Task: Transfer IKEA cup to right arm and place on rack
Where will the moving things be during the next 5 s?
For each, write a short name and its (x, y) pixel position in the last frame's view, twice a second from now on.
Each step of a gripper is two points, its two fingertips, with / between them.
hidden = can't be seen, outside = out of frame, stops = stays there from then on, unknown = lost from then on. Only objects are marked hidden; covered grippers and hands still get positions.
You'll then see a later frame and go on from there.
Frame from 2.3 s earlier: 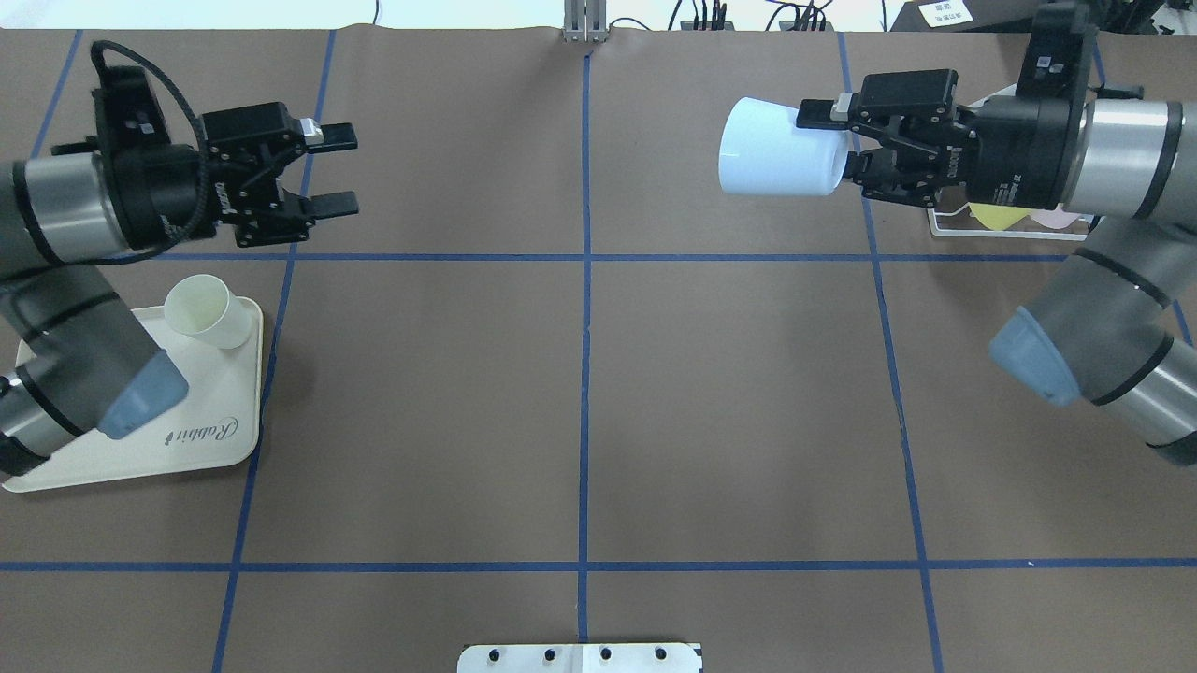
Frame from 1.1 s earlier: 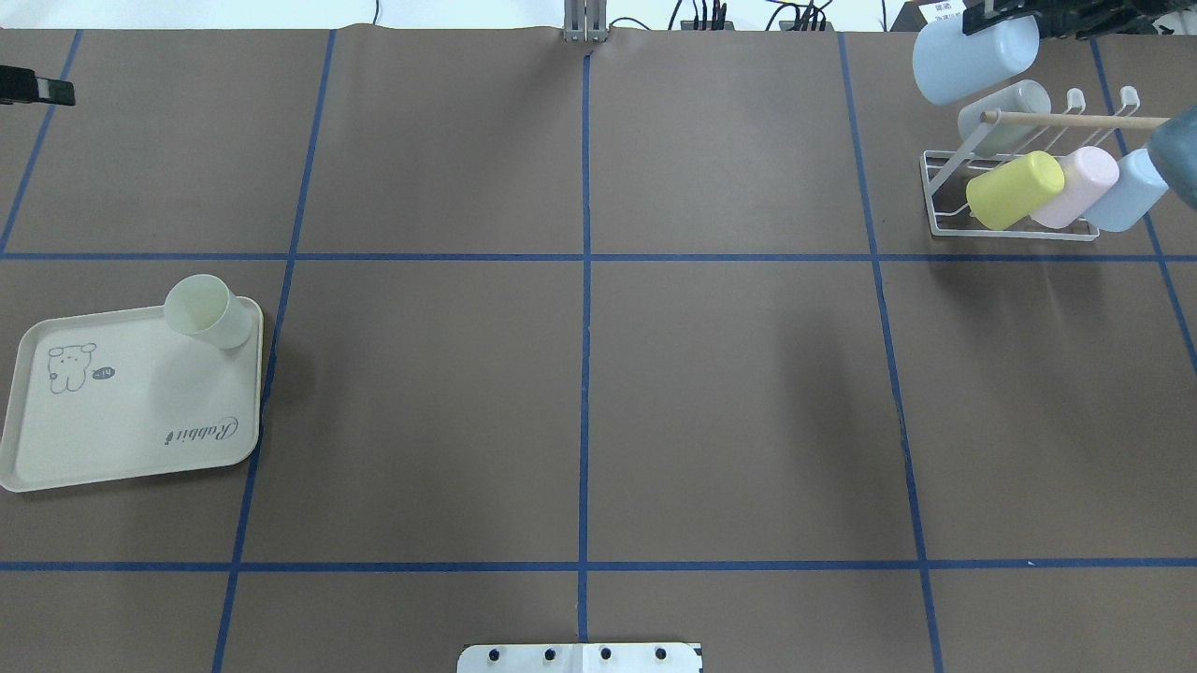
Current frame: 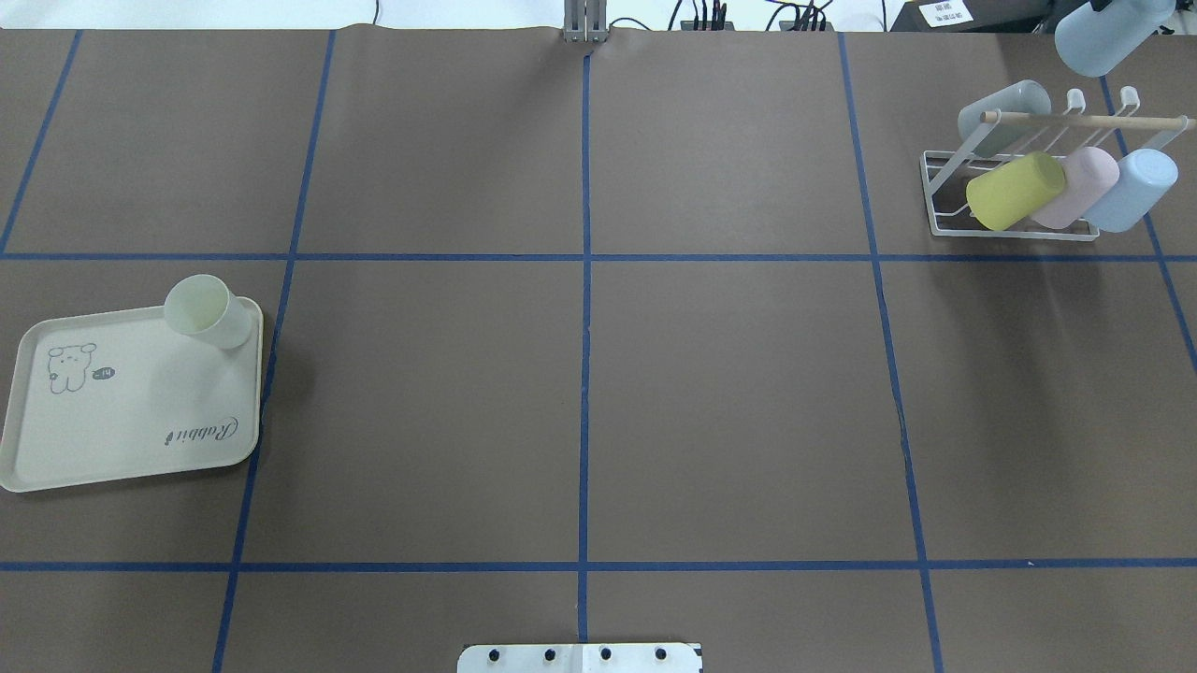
light blue cup: (1113, 26) (1115, 45) (1105, 60) (1103, 68) (1100, 77) (1099, 84) (1086, 100) (1060, 120) stops
robot's left gripper: outside outside outside outside outside outside outside outside outside outside outside/(55, 183)
robot's right gripper: (1095, 5)/(1144, 2) (1096, 27)/(1143, 24) (1087, 41)/(1133, 38) (1085, 51)/(1131, 47) (1082, 63)/(1128, 59) (1080, 71)/(1127, 67) (1075, 81)/(1121, 76) (1066, 69)/(1133, 62) (1050, 22)/(1121, 23) (1041, 74)/(1117, 83) (1036, 127)/(1113, 137)

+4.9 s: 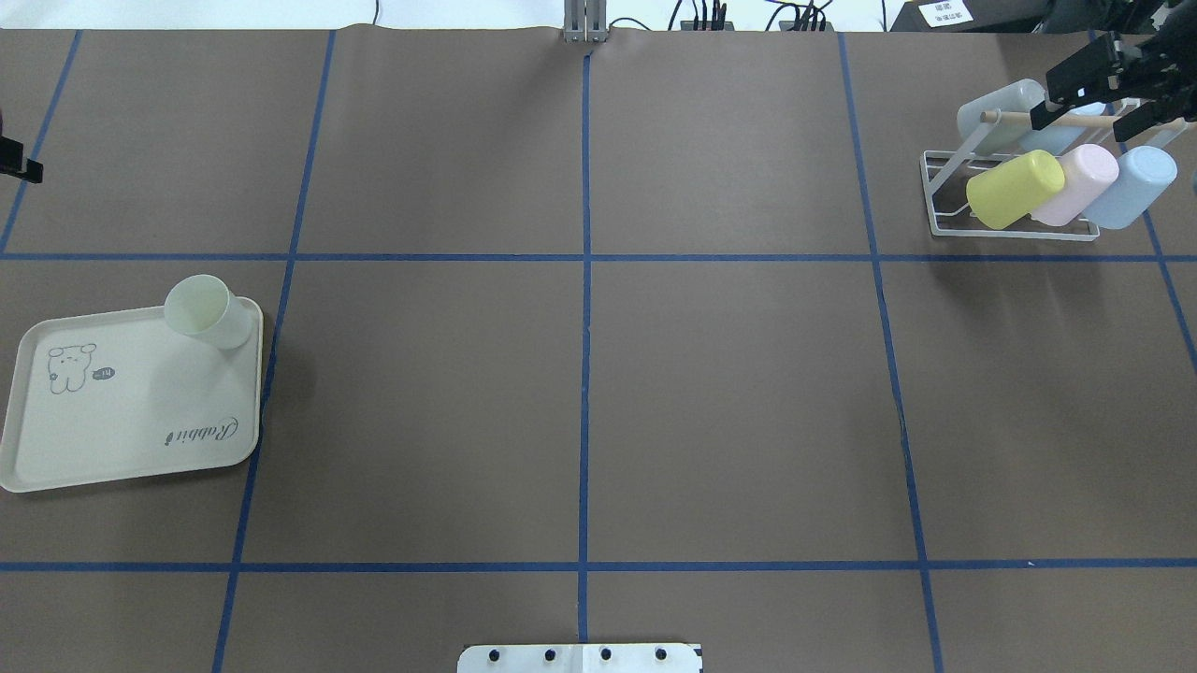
white cup: (208, 312) (208, 312) (208, 312) (208, 312) (207, 313) (204, 320) (208, 316) (232, 283) (333, 245) (428, 233) (496, 210)
robot's left gripper: outside/(39, 177) (76, 246)/(147, 247) (129, 293)/(197, 295) (130, 312)/(198, 313) (142, 325)/(206, 326) (183, 331)/(187, 331) (183, 327)/(185, 327) (208, 288)/(210, 288) (299, 250)/(301, 249) (402, 260)/(404, 259) (473, 259)/(475, 257)
robot's right gripper: (1036, 123)/(1113, 133) (1038, 144)/(1114, 153) (1031, 153)/(1108, 160) (1031, 155)/(1108, 162) (1032, 157)/(1109, 164) (1031, 158)/(1108, 165) (1027, 161)/(1104, 168) (1002, 164)/(1079, 173) (896, 186)/(967, 205) (819, 184)/(878, 224) (767, 212)/(807, 259)

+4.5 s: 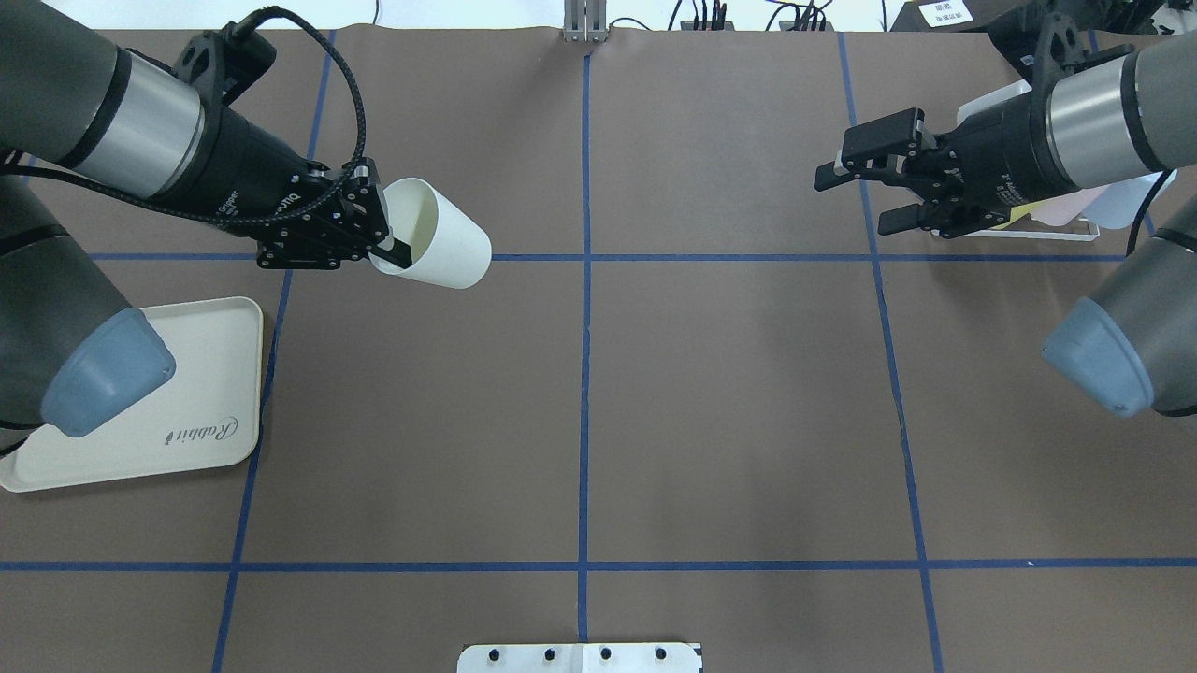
white cup: (430, 234) (498, 209) (543, 198) (541, 220) (557, 256) (579, 267) (598, 281) (607, 290) stops
robot's left gripper: (404, 261)/(407, 259) (475, 258)/(477, 256) (537, 238)/(537, 235) (540, 266)/(539, 263) (560, 298)/(559, 295) (583, 310)/(582, 307) (600, 326)/(599, 322) (606, 334)/(605, 331) (607, 338)/(607, 334) (609, 341)/(608, 338) (607, 362)/(600, 310)
robot's right gripper: (817, 185)/(876, 225) (766, 213)/(805, 260) (734, 237)/(749, 288) (690, 229)/(681, 296) (677, 215)/(663, 288) (668, 229)/(656, 301) (660, 244)/(650, 315) (653, 259)/(644, 328) (644, 268)/(637, 330) (638, 271)/(633, 327) (634, 274)/(629, 323)

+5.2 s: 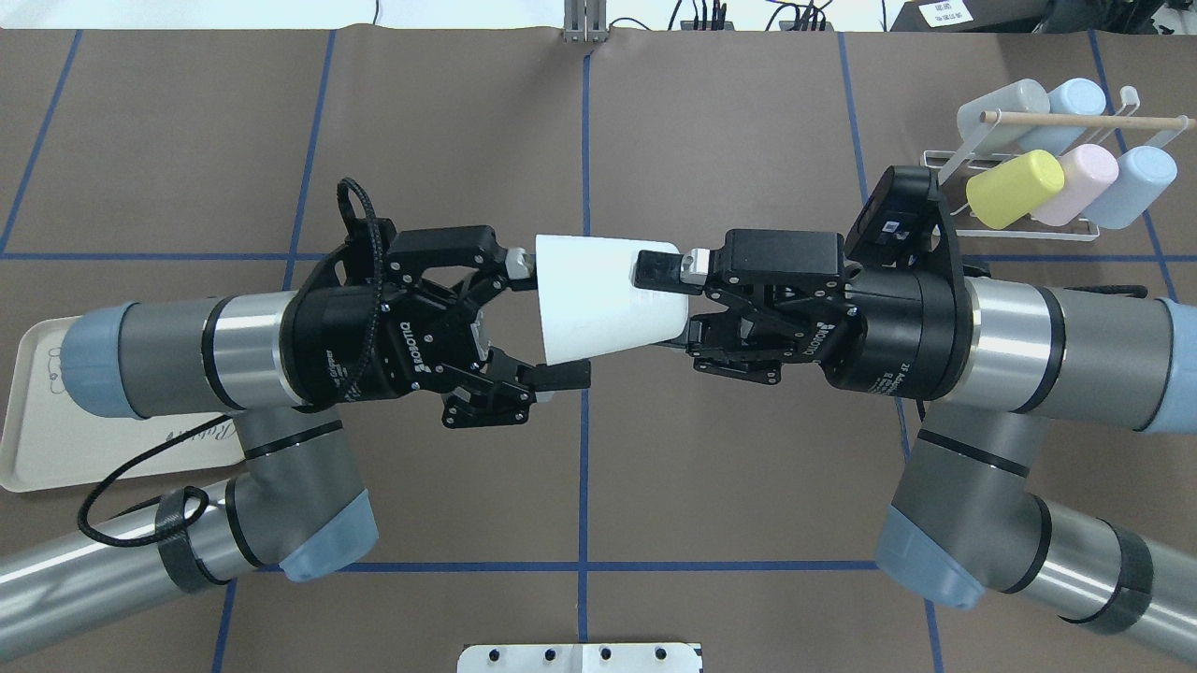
white cup: (612, 297) (682, 213) (779, 130) (880, 81) (1002, 38) (1104, 47) (1171, 48) (1173, 43) (1165, 61) (1157, 75) (1153, 82)
robot's left gripper: (592, 363)/(578, 280) (488, 305)/(469, 220) (400, 223)/(400, 148) (279, 186)/(299, 143) (180, 149)/(214, 122) (77, 133)/(121, 121) (8, 137)/(60, 134) outside/(46, 144) stops
robot's right gripper: (635, 272)/(631, 321) (703, 191)/(697, 242) (794, 112)/(794, 158) (883, 64)/(897, 98) (1011, 16)/(1040, 39) (1144, 19)/(1186, 23) (1188, 35)/outside (1182, 25)/outside (1174, 44)/outside (1158, 62)/outside (1157, 68)/outside

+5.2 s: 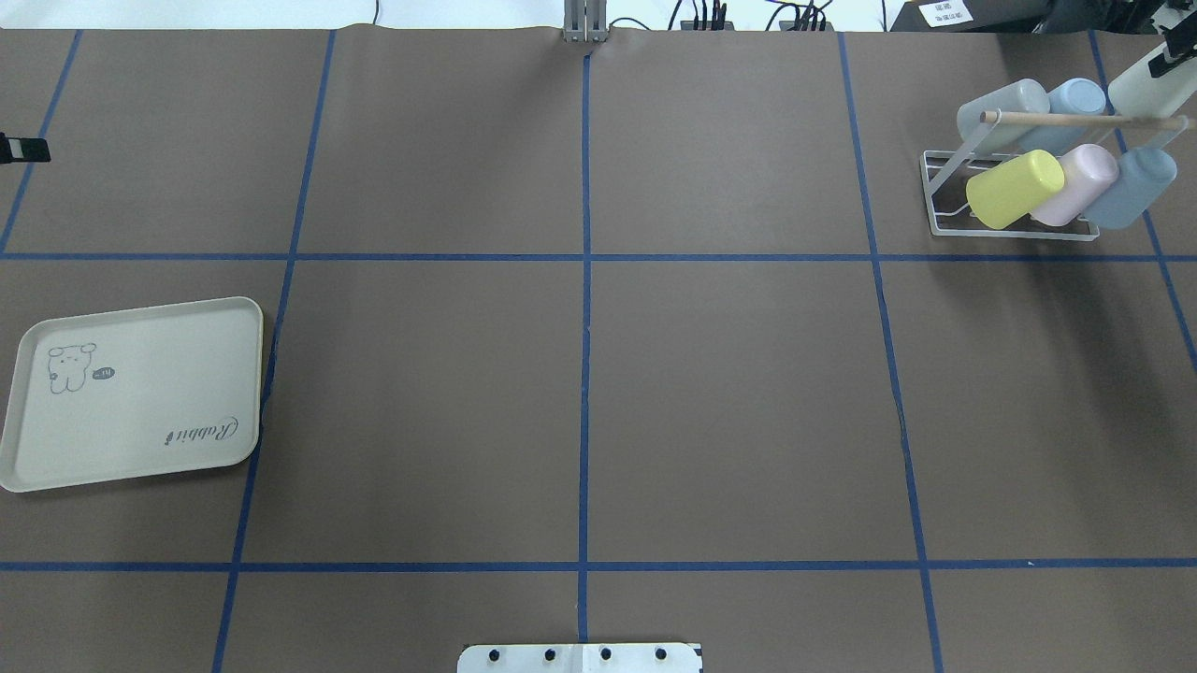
white cup: (1152, 84) (1132, 103) (1118, 116) stops
robot's left gripper: outside/(45, 151) outside/(46, 151) outside/(46, 151) outside/(46, 159) outside outside outside outside outside outside outside
robot's right gripper: (1154, 70)/outside (1145, 76)/(1192, 73) (1132, 78)/outside (1139, 60)/outside outside outside outside outside stops

